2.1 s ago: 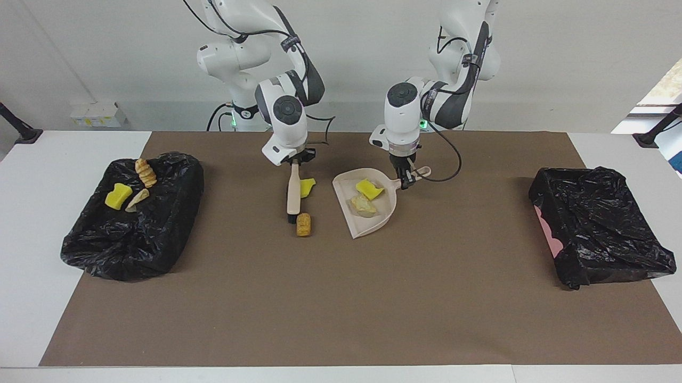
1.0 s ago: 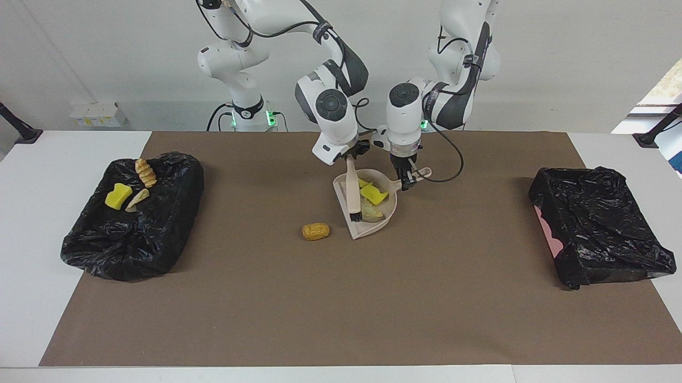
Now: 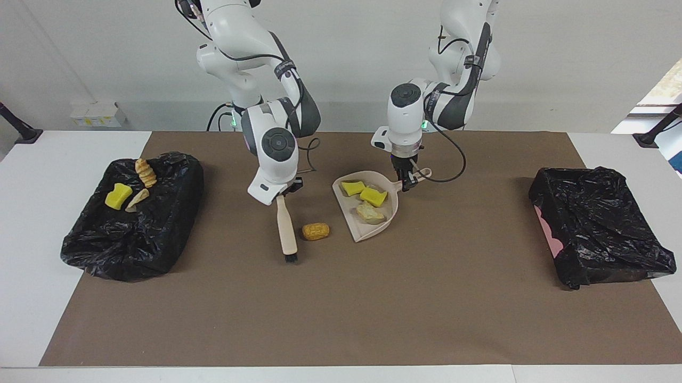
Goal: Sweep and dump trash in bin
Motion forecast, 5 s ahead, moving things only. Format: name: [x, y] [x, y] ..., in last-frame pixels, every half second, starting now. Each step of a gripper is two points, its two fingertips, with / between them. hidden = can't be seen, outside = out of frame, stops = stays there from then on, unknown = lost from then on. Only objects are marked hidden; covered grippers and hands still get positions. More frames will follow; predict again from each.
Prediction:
beige hand brush: [286, 226] [328, 210] [349, 200] [326, 204] [330, 193] [351, 176] [363, 167] stops
beige dustpan: [369, 202] [370, 203] [371, 204] [382, 207] [421, 201] [498, 195] [576, 188] [627, 186] [645, 186] [663, 176] [661, 174]
yellow sponge piece: [353, 187] [353, 188] [355, 187] [356, 194] [394, 187] [465, 181] [536, 176] [581, 175] [596, 177] [588, 185] [593, 185]
yellow sponge piece: [373, 196] [374, 196] [373, 191] [381, 194] [418, 188] [491, 180] [565, 173] [613, 170] [630, 170] [606, 180] [610, 182]
pale bread chunk: [370, 213] [371, 213] [381, 204] [390, 207] [428, 202] [505, 195] [583, 187] [633, 183] [647, 186] [616, 209] [614, 210]
golden brown bread roll: [315, 231] [345, 222] [381, 218] [391, 221] [430, 216] [513, 209] [597, 202] [648, 199] [654, 202] [610, 230] [610, 230]
robot's left gripper: [402, 184]/[405, 190] [402, 184]/[406, 190] [403, 184]/[407, 191] [414, 188]/[418, 195] [457, 183]/[461, 190] [537, 171]/[544, 179] [612, 155]/[623, 161] [677, 149]/outside outside outside outside
robot's right gripper: [277, 196]/[284, 195] [307, 185]/[313, 182] [331, 176]/[337, 172] [306, 179]/[313, 176] [320, 164]/[328, 164] [348, 145]/[355, 144] [355, 146]/[362, 146] [352, 145]/[369, 145] [341, 144]/[368, 144] [296, 151]/[327, 149] [229, 165]/[265, 160]

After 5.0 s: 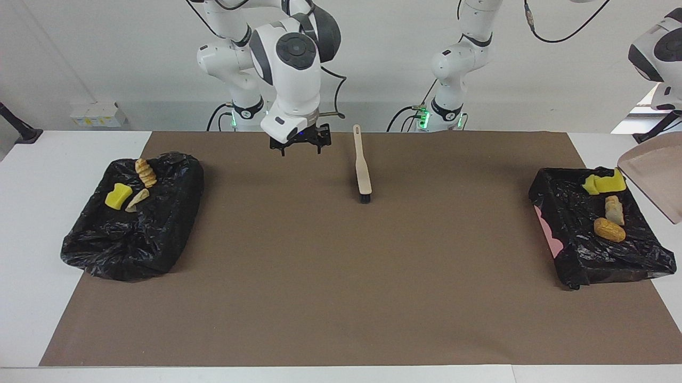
beige dustpan: [663, 173] [618, 178] [558, 194] [494, 213] [443, 229] [400, 260] [398, 261] [383, 266] [377, 265] stops
robot's left gripper: outside [656, 139]/[668, 146] [584, 153]/[596, 158] [503, 169]/[514, 172] [437, 187]/[448, 188] [393, 216]/[403, 216] [376, 225]/[386, 225] [371, 227]/[382, 227] [366, 224]/[394, 225] [420, 201]/[454, 202] [490, 166]/[528, 169]
robot's right gripper: [232, 164]/[268, 160] [173, 166]/[210, 166] [163, 144]/[201, 145] stops

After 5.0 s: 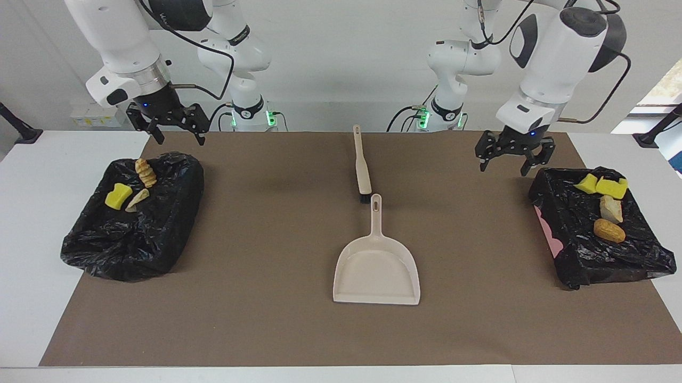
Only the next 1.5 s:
robot's left gripper: [488, 167]/[526, 171] [528, 125]/[569, 129] [535, 115]/[576, 119] [533, 113]/[574, 116]

